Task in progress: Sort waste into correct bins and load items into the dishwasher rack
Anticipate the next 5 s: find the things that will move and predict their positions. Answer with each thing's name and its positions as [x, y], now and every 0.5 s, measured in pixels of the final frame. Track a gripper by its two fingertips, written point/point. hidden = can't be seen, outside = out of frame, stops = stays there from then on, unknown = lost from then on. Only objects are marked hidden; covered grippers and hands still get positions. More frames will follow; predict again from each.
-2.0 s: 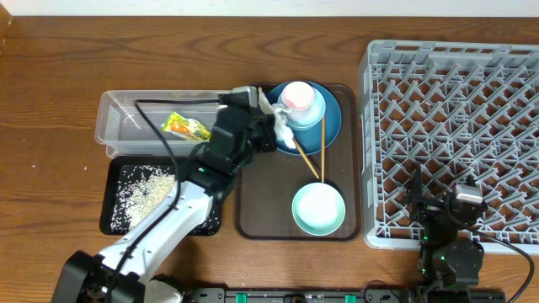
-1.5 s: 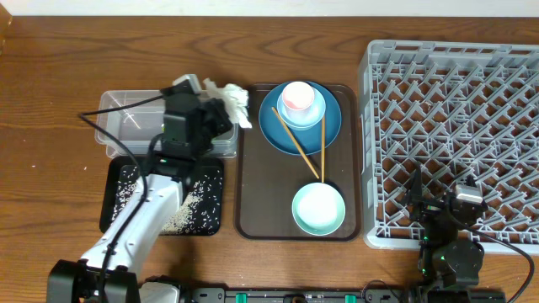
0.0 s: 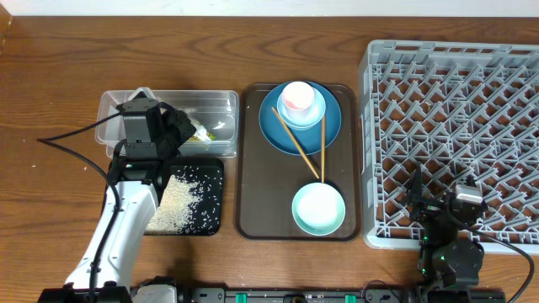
crumpled white napkin: [193, 127] [206, 128] hidden hidden hidden [207, 127] stops
robot's left gripper: [179, 118]/[186, 112] [187, 119]/[204, 107] [196, 116]/[218, 104] [201, 114]/[224, 104] [195, 114]/[220, 104] [189, 114]/[217, 103] stops
robot's right gripper: [420, 168]/[467, 178] [419, 168]/[467, 178] [419, 168]/[467, 178] [398, 171]/[438, 174] [391, 167]/[430, 167] [333, 131]/[367, 128] [313, 146]/[318, 145] [302, 152]/[308, 150] [300, 162]/[307, 160] [301, 166]/[312, 161] [307, 167]/[317, 163]

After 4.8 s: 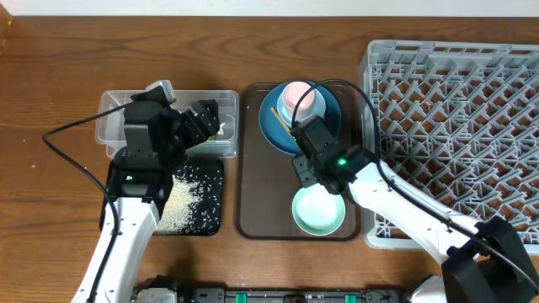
wooden chopstick: [296, 143] [296, 143] [296, 145] [289, 141] [288, 131] [291, 117] [360, 115] [385, 123] [381, 133] hidden hidden
robot's right gripper: [303, 163]/[314, 159] [304, 171]/[313, 167] [300, 178]/[310, 173] [304, 177]/[307, 175] [305, 176]/[305, 176] [306, 162]/[306, 162] [374, 160]/[374, 160] [391, 164]/[391, 164] [386, 170]/[386, 170] [383, 170]/[389, 170] [359, 164]/[369, 164]

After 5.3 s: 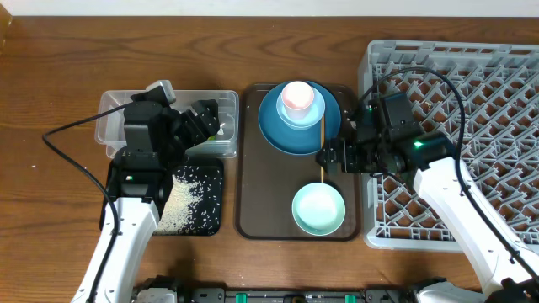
wooden chopstick: [323, 153] [323, 153] [323, 153] [321, 154] [320, 155] [323, 149] [340, 141] [370, 140] [382, 141] [384, 144] [385, 149]
robot's right gripper: [315, 156]/[350, 157] [325, 153]/[334, 154] [319, 157]/[329, 158] [318, 162]/[327, 164] [318, 166]/[318, 166] [320, 167]/[320, 167] [339, 160]/[339, 160] [373, 162]/[373, 162] [383, 166]/[383, 166] [387, 166]/[387, 166] [384, 168]/[387, 168]

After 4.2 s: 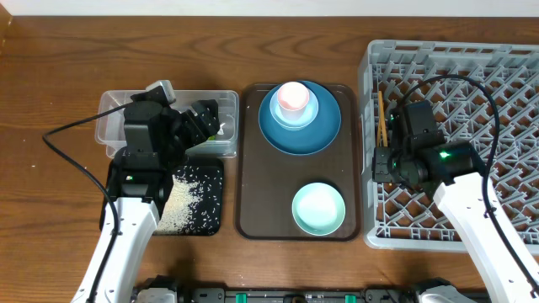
wooden chopstick: [384, 141] [385, 146] [385, 151] stops
robot's right gripper: [386, 166]/[386, 166] [386, 167]/[386, 167] [384, 168]/[388, 168] [375, 167]/[383, 168] [331, 162]/[339, 163] [285, 192]/[295, 189] [281, 215]/[289, 212] [280, 210]/[290, 207] [295, 210]/[305, 207] [295, 223]/[306, 219] [301, 228]/[311, 225]

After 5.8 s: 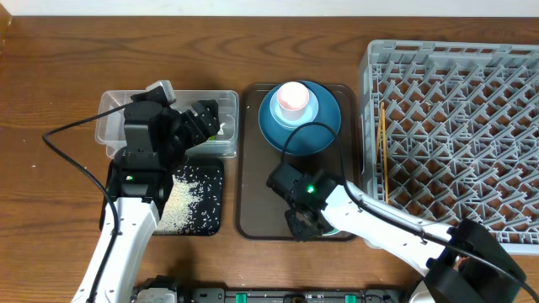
mint green bowl: [323, 210] [323, 209] [313, 207] [314, 207] [315, 198] [306, 189] [303, 188] [303, 188] [307, 192] [308, 191] [304, 184]
robot's right gripper: [304, 230]/[313, 227] [292, 221]/[301, 218] [276, 206]/[288, 202] [284, 206]/[300, 201] [295, 204]/[295, 204] [277, 193]/[282, 191] [280, 203]/[296, 197] [284, 212]/[299, 206] [286, 206]/[289, 205] [289, 205]/[289, 205] [278, 190]/[278, 190]

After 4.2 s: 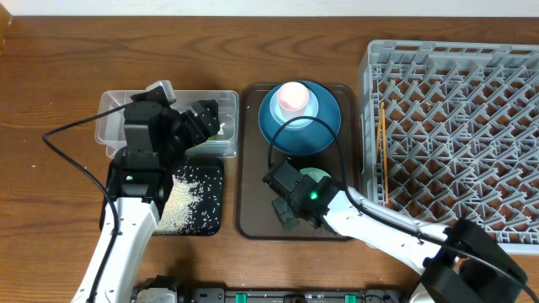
mint green bowl: [310, 194] [307, 189] [300, 175] [302, 127] [361, 95] [380, 71] [393, 53] [388, 58] [383, 64] [391, 71] [401, 78]
robot's right gripper: [289, 205]/[289, 205] [288, 204]/[288, 204] [277, 181]/[277, 181] [297, 128]/[297, 128] [363, 96]/[363, 96] [399, 70]/[399, 70] [391, 62]/[391, 62] [385, 71]/[385, 71] [384, 73]/[384, 73] [384, 81]/[384, 81] [405, 89]/[405, 89]

